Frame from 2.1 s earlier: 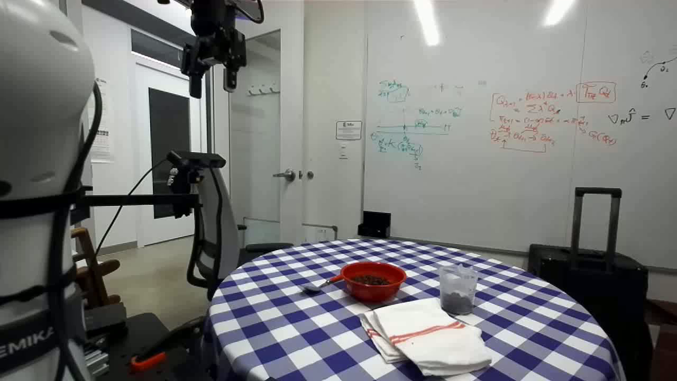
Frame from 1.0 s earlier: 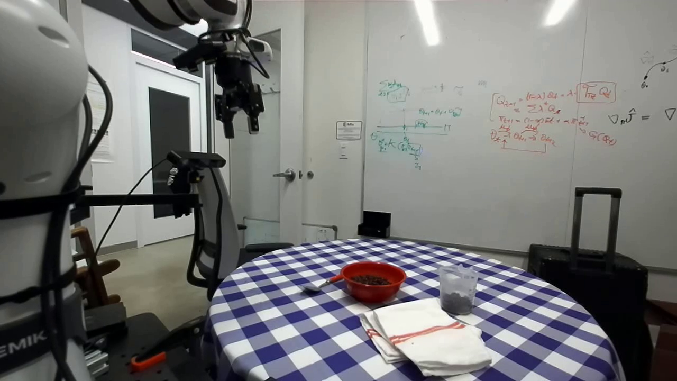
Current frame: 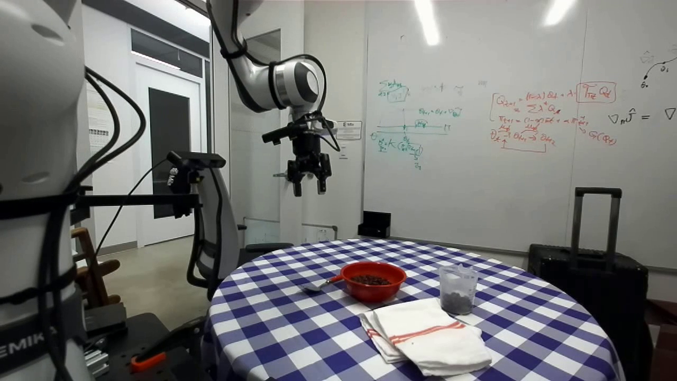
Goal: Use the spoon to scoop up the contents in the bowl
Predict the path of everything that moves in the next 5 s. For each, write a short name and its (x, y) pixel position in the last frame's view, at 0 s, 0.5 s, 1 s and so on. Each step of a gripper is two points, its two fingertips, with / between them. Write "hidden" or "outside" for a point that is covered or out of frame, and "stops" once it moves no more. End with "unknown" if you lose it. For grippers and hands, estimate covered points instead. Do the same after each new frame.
gripper: (322, 194)/(300, 197) (332, 215)/(311, 216) (344, 234)/(322, 234) (343, 252)/(322, 251) (344, 265)/(322, 263) (348, 262)/(327, 261) (355, 266)/(333, 266) (357, 269)/(339, 269) (353, 273)/(347, 272) stops

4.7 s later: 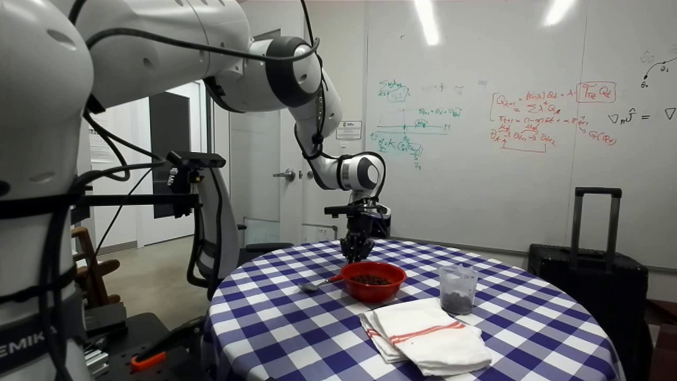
red-handled spoon: (328, 282) (328, 282) (328, 282) (326, 279) (339, 256) (355, 231) (367, 246) (378, 262) (381, 267) (388, 266) (390, 265)
gripper: (355, 274)/(351, 273) (356, 275)/(342, 271) (353, 277)/(345, 274) (350, 276)/(346, 274) (353, 243)/(349, 242) (375, 214)/(371, 214) (403, 225)/(399, 226) (402, 237)/(399, 239) (393, 241)/(390, 242) (404, 236)/(400, 238) (403, 233)/(399, 235)

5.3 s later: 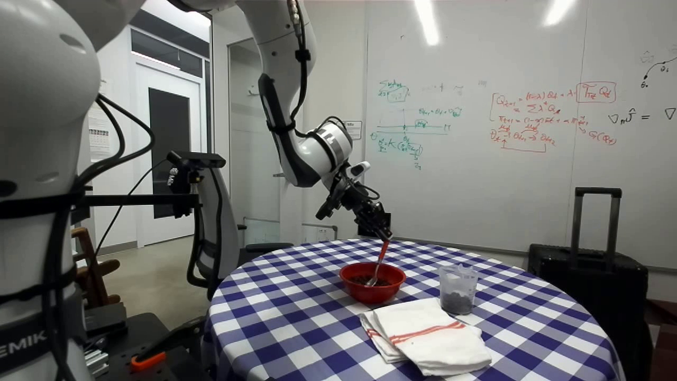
red-handled spoon: (378, 267) (362, 274) (354, 274) (347, 274) (344, 271) (343, 265) (343, 259) (349, 245) (357, 229) (362, 220) (365, 216)
red bowl of dark beans: (372, 282) (357, 284) (349, 283) (342, 282) stops
gripper: (390, 237)/(387, 239) (380, 248)/(376, 249) (370, 254)/(367, 255) (368, 257)/(364, 257) (369, 258)/(366, 257) (380, 255)/(377, 254) (379, 248)/(375, 247) (380, 224)/(377, 223) (392, 208)/(388, 207) (384, 202)/(379, 203) (373, 203)/(367, 204)

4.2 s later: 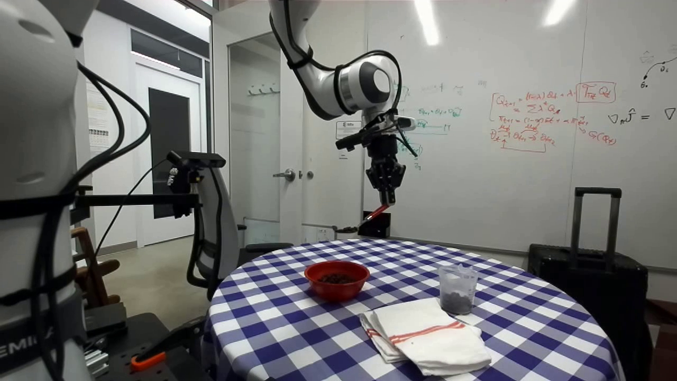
red-handled spoon: (361, 222) (364, 219) (366, 215) (369, 212) (373, 213) (373, 213) (373, 213) (377, 221) (386, 228) (401, 232) (414, 237)
gripper: (392, 205)/(387, 205) (378, 202)/(372, 203) (375, 204)/(369, 204) (382, 207)/(376, 208) (387, 209)/(381, 209) (387, 209)/(381, 209) (387, 209)/(381, 209) (390, 215)/(384, 215) (399, 222)/(393, 222) (413, 223)/(407, 223) (429, 226)/(423, 226)

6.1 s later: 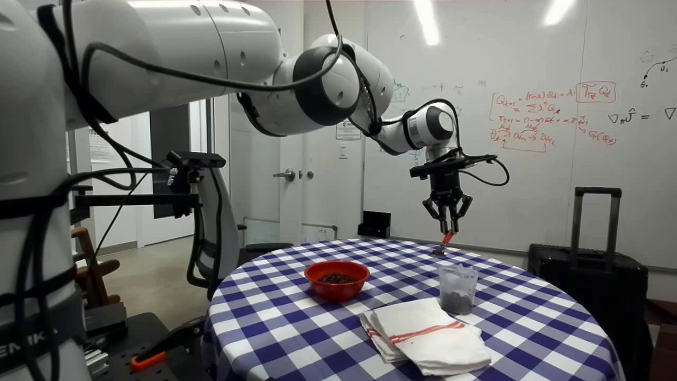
red-handled spoon: (442, 247) (450, 250) (455, 253) (465, 254) (474, 253) (486, 244) (483, 243) (437, 233) (387, 215) (347, 215) (324, 228)
gripper: (455, 235)/(448, 235) (464, 236)/(457, 237) (471, 239)/(464, 240) (479, 239)/(472, 240) (488, 232)/(481, 235) (496, 221)/(490, 225) (492, 222)/(487, 227) (455, 220)/(448, 223) (406, 207)/(400, 209) (369, 213)/(364, 215) (347, 227)/(343, 228)

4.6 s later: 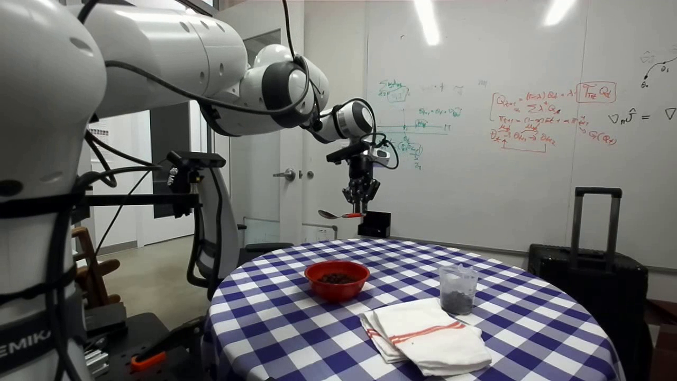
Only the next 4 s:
red-handled spoon: (340, 216) (320, 231) (318, 240) (318, 249) (318, 258) (327, 266) stops
gripper: (364, 215)/(359, 217) (346, 231)/(342, 232) (339, 242)/(335, 242) (336, 250)/(332, 250) (340, 257)/(336, 257) (345, 268)/(341, 267) (352, 263)/(340, 261) (376, 230)/(352, 227) (398, 207)/(370, 205)

